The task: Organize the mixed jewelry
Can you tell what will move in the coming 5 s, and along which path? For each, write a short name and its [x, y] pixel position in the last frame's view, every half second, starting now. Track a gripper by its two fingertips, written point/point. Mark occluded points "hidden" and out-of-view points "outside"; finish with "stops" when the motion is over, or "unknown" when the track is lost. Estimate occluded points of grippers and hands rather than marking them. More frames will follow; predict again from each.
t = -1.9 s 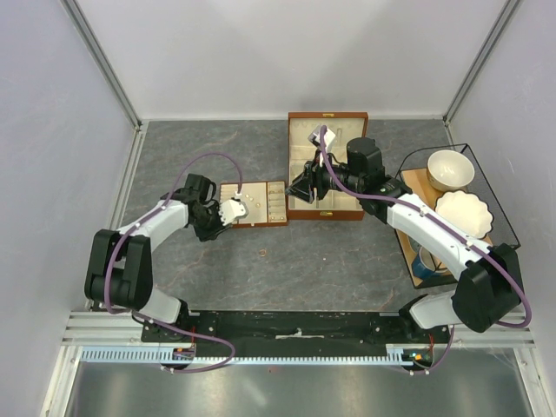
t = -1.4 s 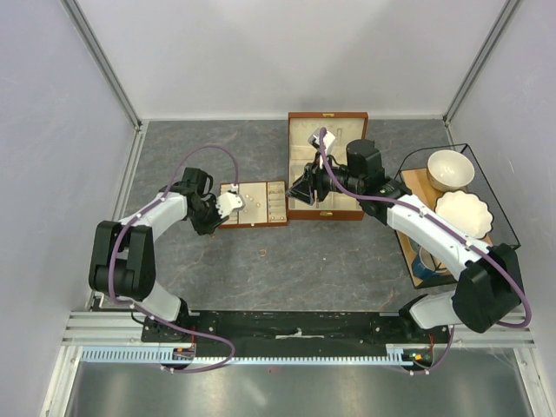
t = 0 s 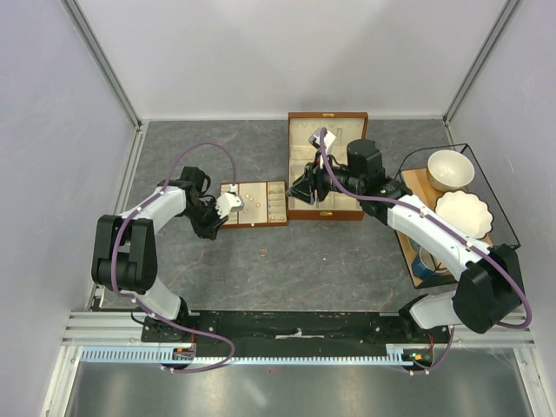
small gold ring: hidden hidden hidden hidden hidden hidden hidden [255, 193] [272, 178] [279, 175] [282, 181]
robot's left gripper: [214, 235]/[215, 238] [214, 236]/[215, 238] [215, 234]/[216, 237] [213, 231]/[214, 233] [214, 233]/[215, 236] [215, 233]/[216, 235] [219, 242]/[219, 242] [255, 191]/[255, 191] [275, 178]/[275, 178] [278, 179]/[278, 179] [285, 187]/[285, 187]
robot's right gripper: [287, 192]/[293, 184] [287, 193]/[293, 185] [287, 193]/[293, 185] [287, 194]/[293, 186] [288, 193]/[294, 185] [289, 193]/[295, 185] [289, 192]/[295, 184] [286, 189]/[290, 181] [281, 177]/[286, 168] [286, 190]/[288, 175] [298, 183]/[297, 170]

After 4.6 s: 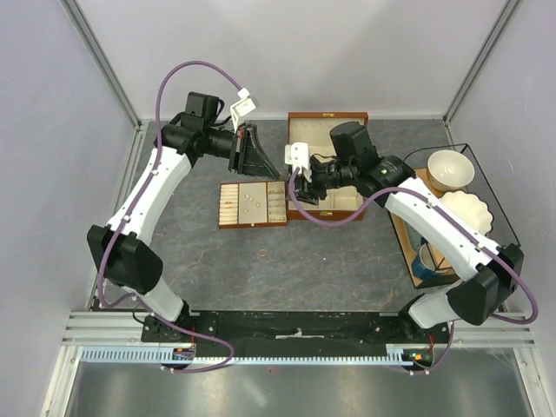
small gold ring: [280, 176] [283, 183] [286, 189] [289, 195] [290, 200] [289, 202] [288, 202] [278, 189] [268, 170] [274, 182] [282, 203]
robot's left gripper: [279, 177]/[279, 177] [284, 187]/[284, 187] [286, 189]/[286, 189] [289, 193]/[289, 193] [290, 199]/[290, 199] [289, 199]/[289, 199] [288, 203]/[288, 203] [280, 187]/[280, 187] [266, 179]/[266, 179] [280, 187]/[280, 187] [281, 202]/[281, 202]
robot's right gripper: [287, 197]/[288, 182] [296, 183]/[295, 170] [295, 189]/[292, 179] [297, 197]/[294, 188] [291, 195]/[288, 185] [299, 204]/[295, 195] [298, 200]/[294, 190] [296, 201]/[292, 191] [291, 193]/[288, 183] [288, 189]/[285, 178] [291, 194]/[287, 183]

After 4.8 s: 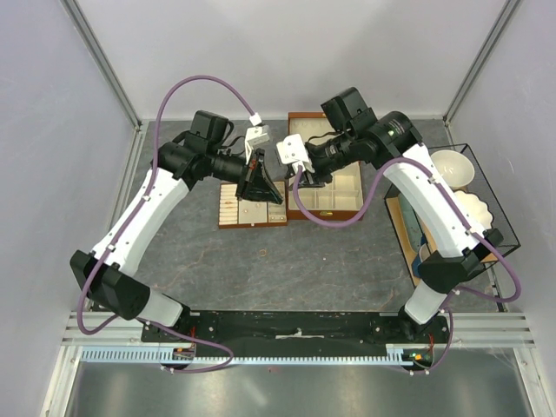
small gold ring: [282, 202] [282, 204] [281, 207] [281, 208] [281, 209] [280, 206] [275, 201] [271, 197] stops
robot's left gripper: [283, 200]/[283, 200] [281, 204]/[281, 204] [281, 208]/[281, 208] [280, 209]/[280, 209] [280, 210]/[280, 211] [274, 194]/[273, 208] [264, 191]/[267, 206] [267, 193]/[269, 200] [267, 194]/[268, 198] [265, 192]/[268, 200] [265, 188]/[268, 197]
robot's right gripper: [288, 188]/[285, 178] [291, 201]/[287, 191] [283, 205]/[280, 196] [281, 207]/[279, 201] [281, 207]/[281, 207] [282, 208]/[282, 208] [277, 200]/[277, 200] [271, 194]/[271, 194] stops

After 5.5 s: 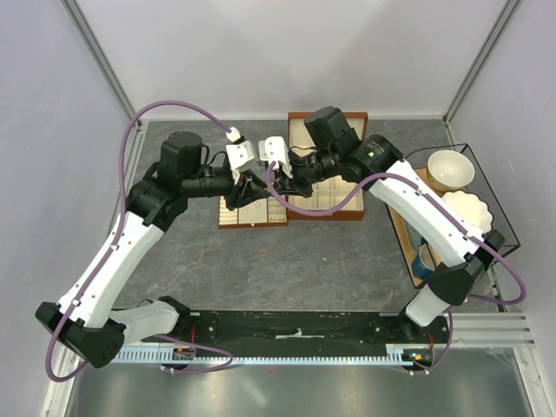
small gold ring: [269, 194] [269, 194] [269, 193] [269, 193] [269, 193] [268, 194] [254, 193] [232, 184] hidden hidden hidden
robot's left gripper: [268, 186]/[270, 193] [268, 186]/[271, 193] [268, 186]/[271, 194] [269, 190]/[270, 192] [270, 191]/[270, 191] [268, 190]/[268, 190] [259, 192]/[259, 192] [230, 193]/[230, 193] [226, 205]/[226, 205] [227, 207]/[227, 207] [228, 213]/[228, 213]
robot's right gripper: [271, 193]/[271, 193] [271, 193]/[271, 193] [271, 193]/[271, 193] [271, 193]/[271, 193] [271, 195]/[271, 188] [276, 198]/[276, 180] [293, 192]/[294, 174] [300, 192]/[302, 175] [300, 194]/[302, 178] stops

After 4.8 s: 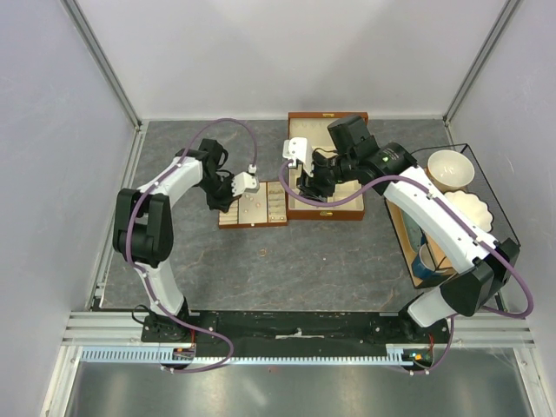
robot's left gripper: [228, 211]/[228, 211] [229, 214]/[229, 214] [231, 215]/[231, 215] [230, 215]/[230, 216] [228, 213]/[229, 220] [230, 206]/[233, 215] [218, 197]/[226, 206] [213, 191]/[223, 198] [206, 187]/[217, 194] stops
robot's right gripper: [299, 197]/[300, 180] [299, 197]/[300, 181] [299, 197]/[300, 181] [299, 197]/[300, 181] [299, 197]/[300, 181] [298, 211]/[299, 196] [273, 241]/[275, 231] [262, 245]/[265, 239] [260, 247]/[263, 242] [264, 251]/[267, 246] [264, 251]/[267, 247]

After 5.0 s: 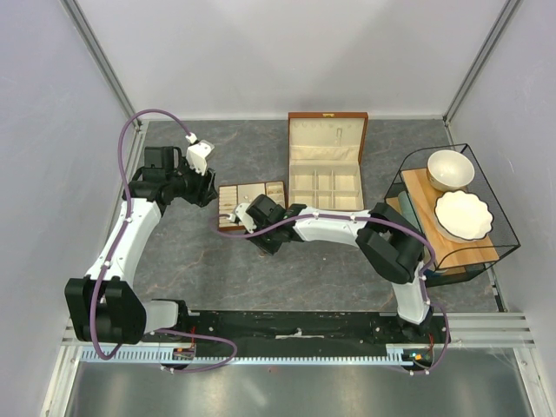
robot's left gripper: [206, 187]/[217, 194] [206, 187]/[217, 194] [206, 188]/[217, 195] [206, 188]/[217, 195] [206, 188]/[217, 195] [206, 188]/[217, 195] [204, 188]/[216, 195] [215, 183]/[225, 188] [243, 182]/[251, 184] [257, 177]/[264, 177] [262, 183]/[267, 182]
robot's right gripper: [264, 251]/[267, 247] [263, 250]/[265, 247] [264, 250]/[265, 246] [261, 250]/[263, 247] [260, 251]/[262, 248] [261, 252]/[263, 248] [261, 250]/[261, 250] [270, 211]/[270, 211] [274, 178]/[274, 178] [276, 175]/[276, 175] [273, 172]/[273, 172]

